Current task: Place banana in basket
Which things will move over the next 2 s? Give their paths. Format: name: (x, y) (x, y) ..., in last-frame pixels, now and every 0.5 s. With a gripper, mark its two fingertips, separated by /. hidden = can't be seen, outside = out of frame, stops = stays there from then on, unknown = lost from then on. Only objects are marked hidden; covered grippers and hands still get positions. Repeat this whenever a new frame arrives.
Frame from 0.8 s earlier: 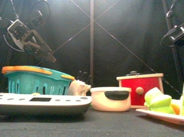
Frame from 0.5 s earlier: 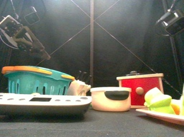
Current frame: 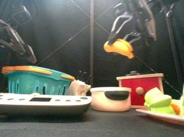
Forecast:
yellow toy banana bunch: (119, 48) (74, 47) (63, 63) (52, 80) (44, 93)
left gripper: (36, 61)/(33, 63) (34, 48)/(31, 49) (35, 47)/(31, 48) (35, 45)/(32, 47) (35, 44)/(32, 46)
right gripper: (109, 44)/(116, 53) (68, 42)/(73, 48) (58, 48)/(64, 57) (49, 54)/(55, 65) (41, 59)/(48, 72)

